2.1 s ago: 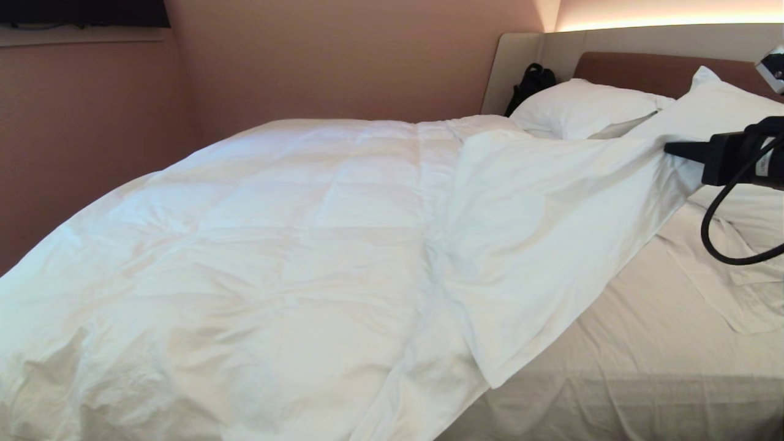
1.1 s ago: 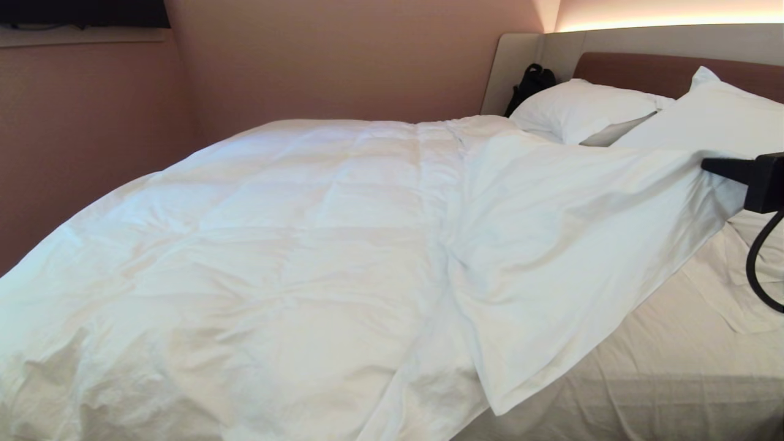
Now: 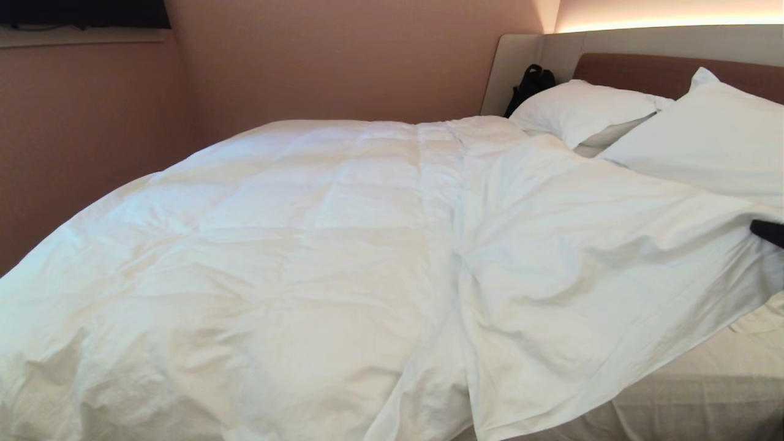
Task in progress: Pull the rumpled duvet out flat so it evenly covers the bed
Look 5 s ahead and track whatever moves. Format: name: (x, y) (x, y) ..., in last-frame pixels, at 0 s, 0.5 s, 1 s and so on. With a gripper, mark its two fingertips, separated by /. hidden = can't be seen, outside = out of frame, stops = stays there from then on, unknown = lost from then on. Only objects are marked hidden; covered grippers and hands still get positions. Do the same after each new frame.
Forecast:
white duvet: (377, 289) (388, 295) (393, 299) (394, 301) (394, 301) (394, 301) (394, 301) (394, 301) (390, 301) (382, 301) (380, 301)
robot's right gripper: (752, 226)/(752, 226) (781, 254)/(781, 254) outside outside outside outside outside outside outside outside outside

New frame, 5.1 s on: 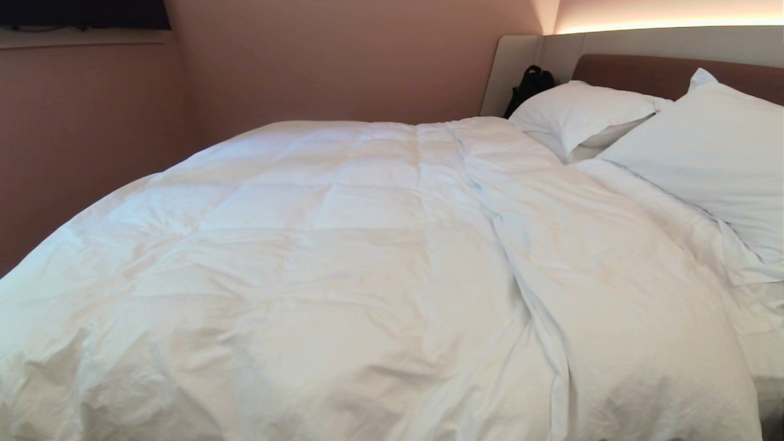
robot's right gripper: outside outside outside (732, 394)/(733, 394) (686, 395)/(686, 395) (680, 364)/(680, 364) (669, 359)/(669, 359) (670, 353)/(670, 353) (670, 346)/(670, 346) (671, 336)/(672, 336) (698, 312)/(698, 312)

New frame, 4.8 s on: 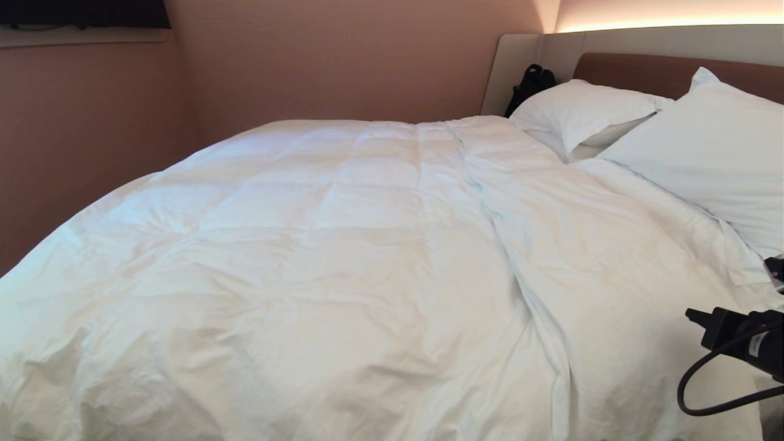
robot's right gripper: (685, 315)/(685, 315) (720, 326)/(721, 326) (721, 337)/(721, 337) (710, 340)/(710, 340) (735, 337)/(735, 337) (736, 343)/(736, 343) (723, 344)/(741, 349) (707, 345)/(744, 356) (693, 353)/(737, 363) (681, 356)/(726, 366) (679, 358)/(725, 368)

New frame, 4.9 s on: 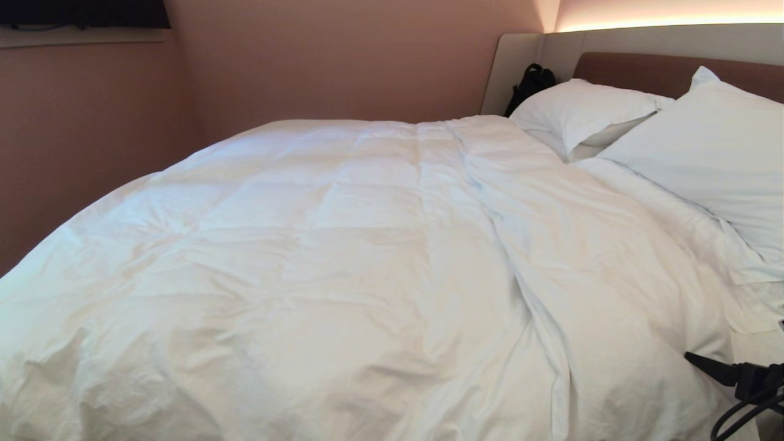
robot's right gripper: (680, 358)/(725, 368) (677, 363)/(723, 371) (674, 364)/(720, 373) (673, 368)/(719, 375) (685, 370)/(705, 374) (695, 372)/(695, 372) (697, 372)/(697, 372) (703, 366)/(703, 366) (711, 357)/(711, 357) (717, 354)/(718, 354) (717, 355)/(718, 355)

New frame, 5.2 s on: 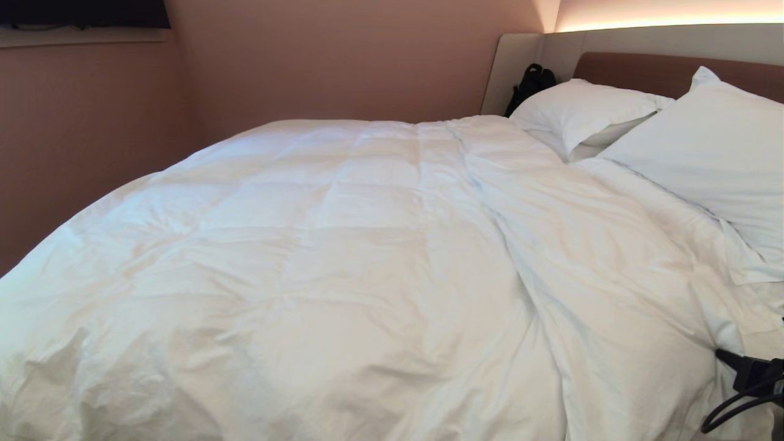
robot's right gripper: (717, 355)/(717, 356) (717, 356)/(718, 356) (722, 356)/(722, 356) (724, 356)/(724, 356) (723, 357)/(724, 358) (714, 356)/(736, 361) (709, 352)/(757, 362) (699, 350)/(753, 357) (695, 343)/(748, 349) (700, 325)/(750, 337) (711, 304)/(756, 324)

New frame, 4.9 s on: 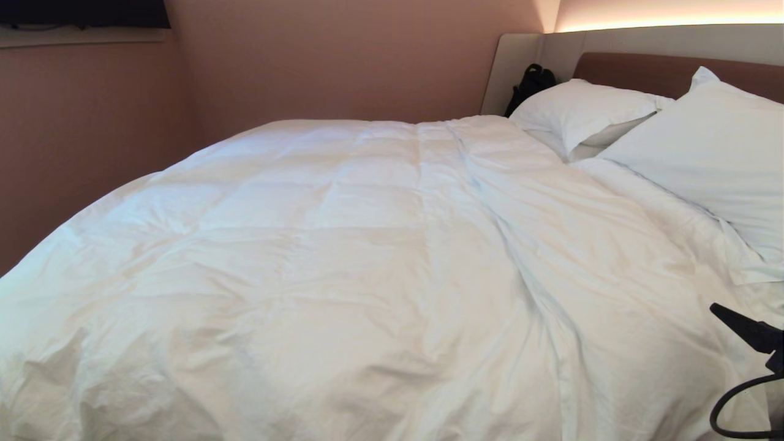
robot's right gripper: (708, 309)/(755, 326) (713, 301)/(757, 323) (723, 307)/(747, 319) (741, 297)/(741, 297) (766, 287)/(766, 288) (776, 365)/(776, 365) outside outside (783, 420)/outside (750, 412)/outside (729, 403)/(771, 439)

